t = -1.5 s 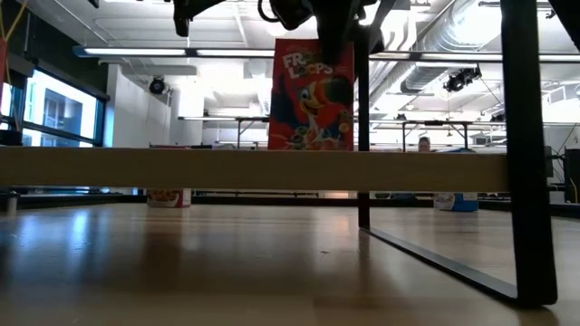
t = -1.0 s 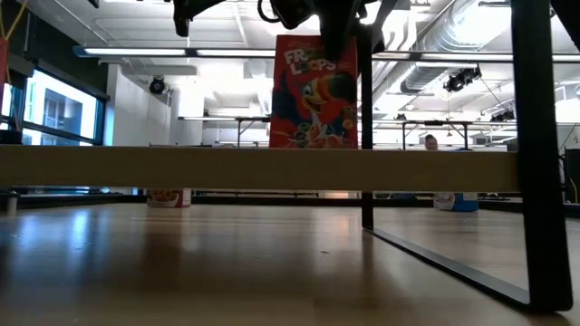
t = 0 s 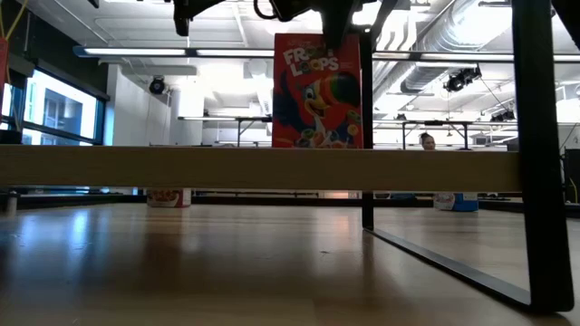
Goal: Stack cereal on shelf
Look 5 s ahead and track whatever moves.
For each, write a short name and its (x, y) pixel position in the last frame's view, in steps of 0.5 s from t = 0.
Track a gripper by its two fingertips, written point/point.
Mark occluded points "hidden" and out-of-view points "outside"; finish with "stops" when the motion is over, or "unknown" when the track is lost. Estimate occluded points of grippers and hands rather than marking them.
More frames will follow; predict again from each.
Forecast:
right gripper: (333, 52)/(339, 53) (342, 33)/(348, 31) (351, 15)/(358, 10) outside outside outside outside outside outside outside outside

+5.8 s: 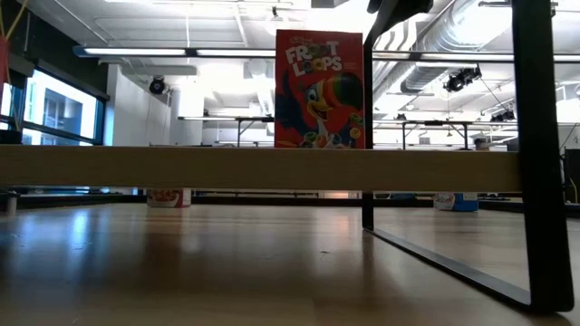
red Froot Loops box: (2, 72) (3, 72) (4, 72) (5, 72) (42, 59) (133, 28) (218, 8) (274, 28) (293, 44) (297, 53) (294, 57)

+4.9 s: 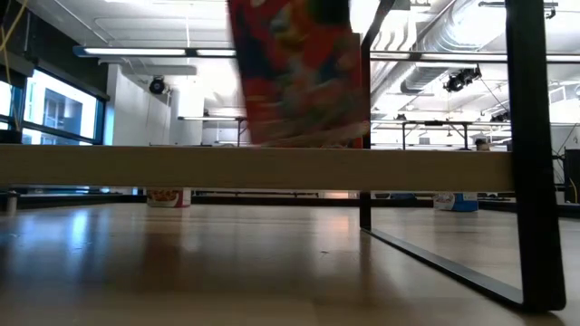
red Froot Loops box: (297, 56) (282, 59) (266, 61) (250, 63) (274, 62) (329, 65) stops
left gripper: outside outside outside outside (197, 101)/(188, 98) (240, 86)/(230, 85) outside outside (201, 1)/(199, 5) (202, 3)/(200, 7) (202, 5)/(200, 9)
right gripper: outside outside outside outside outside outside outside outside (430, 88)/(455, 86) (435, 111)/(458, 110) (440, 140)/(462, 140)

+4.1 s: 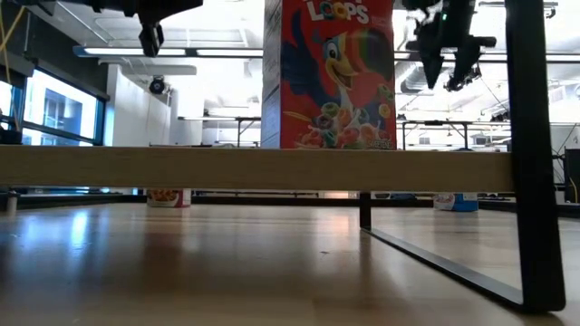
blue Rice Krispies box: (456, 181) (456, 181) (456, 181) (452, 177) (437, 161) hidden hidden (184, 54) (202, 87) stops
right gripper: (430, 88)/(455, 86) (436, 117)/(459, 116) (441, 146)/(463, 146) (442, 166)/(461, 165) (414, 130)/(424, 130) (349, 50)/(357, 52) outside (178, 28)/(198, 30) (192, 75)/(211, 76) (188, 78)/(209, 79) (186, 75)/(209, 76)

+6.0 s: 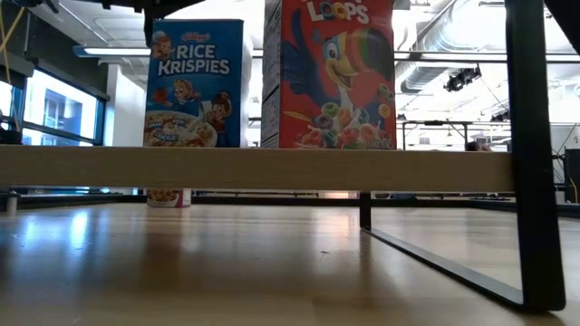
left gripper: outside outside (205, 0)/(202, 3) (188, 33)/(191, 34) (161, 89)/(172, 87) (167, 113)/(180, 112) (170, 123)/(183, 123) (168, 126)/(181, 126) (164, 130)/(179, 130) (161, 132)/(179, 132) (161, 138)/(179, 138)
right gripper: outside outside outside outside outside outside (377, 15)/(382, 18) (378, 19)/(382, 22) (379, 19)/(384, 23) (384, 25)/(389, 28) (385, 25)/(390, 28)

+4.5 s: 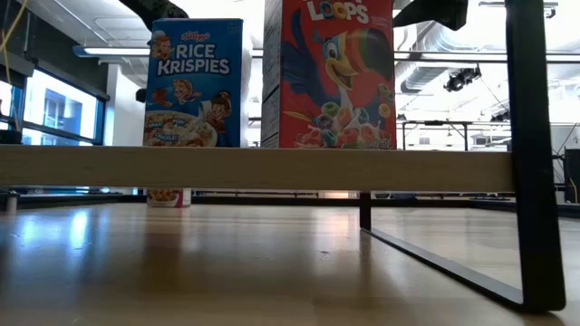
purple Raisin Bran box: (169, 177) (169, 177) (169, 177) (169, 177) (168, 175) (168, 173) hidden hidden (159, 7) (39, 18) (36, 42)
left gripper: (161, 132)/(179, 132) (161, 138)/(179, 138) (164, 151)/(177, 151) (166, 159)/(174, 159) (166, 160)/(172, 160) (166, 158)/(171, 158) (180, 119)/(185, 120) (194, 80)/(199, 81) outside outside outside

